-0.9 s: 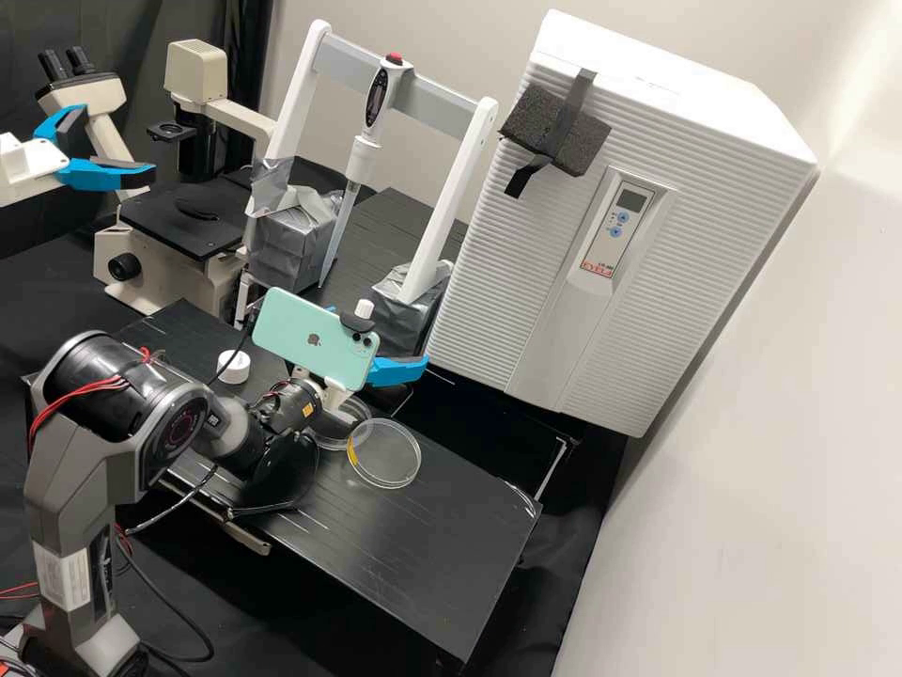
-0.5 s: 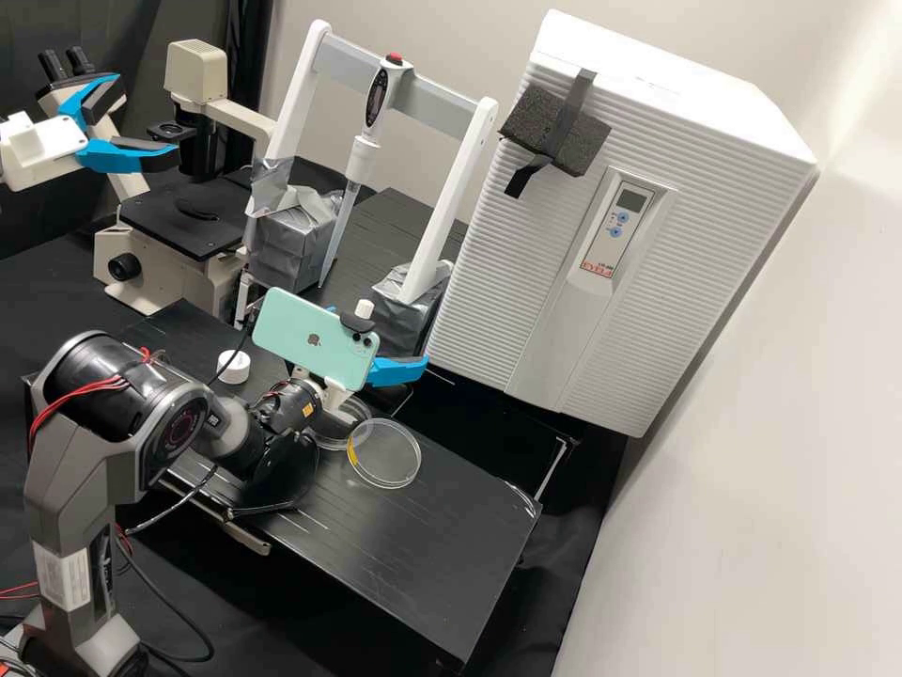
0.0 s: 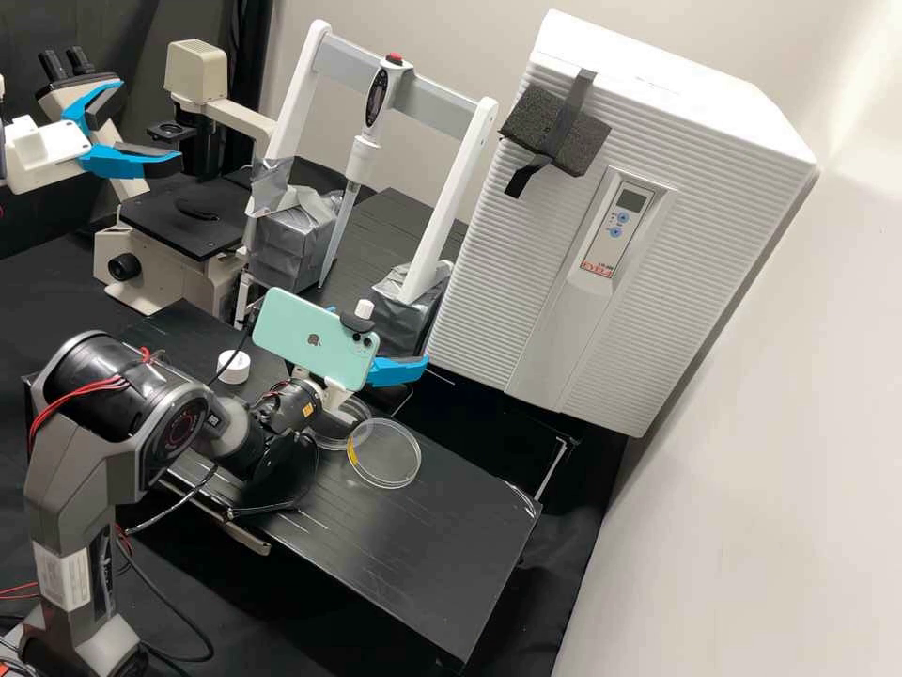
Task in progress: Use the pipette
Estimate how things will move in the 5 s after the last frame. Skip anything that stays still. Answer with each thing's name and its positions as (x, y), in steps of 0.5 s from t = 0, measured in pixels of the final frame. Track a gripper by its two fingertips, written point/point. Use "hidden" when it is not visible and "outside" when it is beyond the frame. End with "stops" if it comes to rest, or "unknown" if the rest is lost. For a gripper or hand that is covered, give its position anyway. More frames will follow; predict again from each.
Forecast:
robot's left gripper: (157, 160)/(106, 94) (145, 175)/(84, 114) (143, 172)/(80, 114) (144, 171)/(83, 114) (148, 183)/(93, 126) (150, 189)/(97, 130) (154, 197)/(101, 138) (156, 187)/(103, 129) (159, 191)/(106, 133) (160, 187)/(106, 129) (160, 184)/(106, 126)
robot's right gripper: (426, 366)/(334, 313) (421, 355)/(332, 297) (423, 357)/(332, 300) (415, 293)/(309, 230) (404, 191)/(291, 138) (420, 172)/(314, 126) (393, 146)/(367, 136) (389, 151)/(364, 140) (390, 160)/(365, 150) stops

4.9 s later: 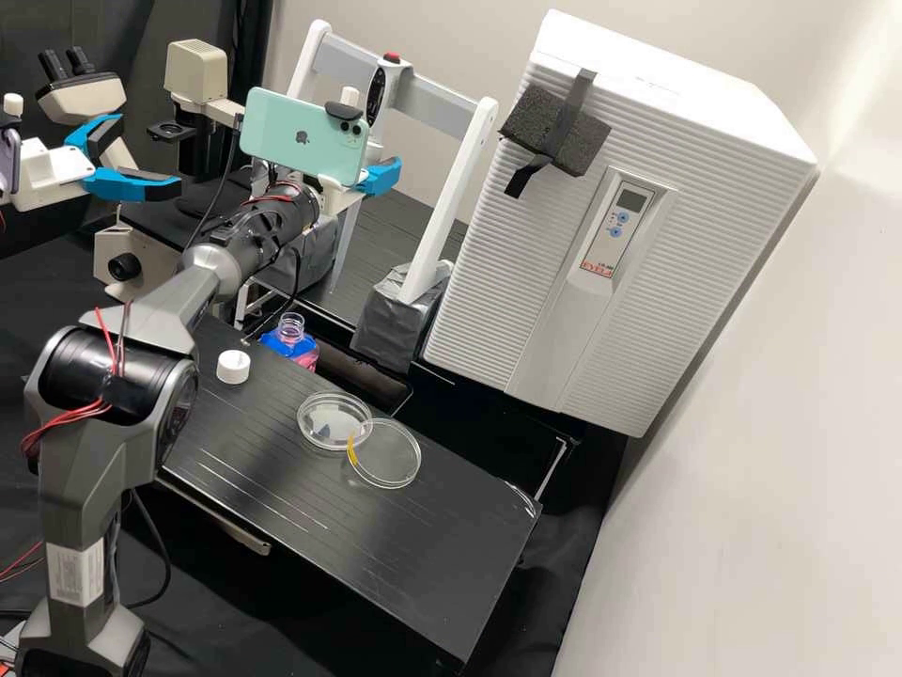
white pipette with red button: (365, 157) (366, 157) (361, 155) (356, 147) (349, 156) (338, 176) (332, 189) (330, 212) (330, 228) (327, 235) (327, 204)
robot's left gripper: (160, 184)/(106, 126) (160, 184)/(106, 126) (161, 187)/(108, 127) (159, 185)/(105, 125) (171, 220)/(127, 161) (172, 297)/(147, 229) (168, 308)/(145, 240) (169, 313)/(147, 244) (170, 319)/(148, 250) (169, 328)/(148, 258) (167, 344)/(150, 273)
robot's right gripper: (391, 157)/(366, 147) (391, 160)/(366, 149) (385, 154)/(360, 142) (385, 129)/(358, 117) (367, 171)/(341, 156) (359, 178)/(333, 163) (358, 194)/(334, 179) (356, 220)/(333, 205) (351, 236)/(329, 221) (349, 242)/(327, 227) (353, 194)/(328, 178)

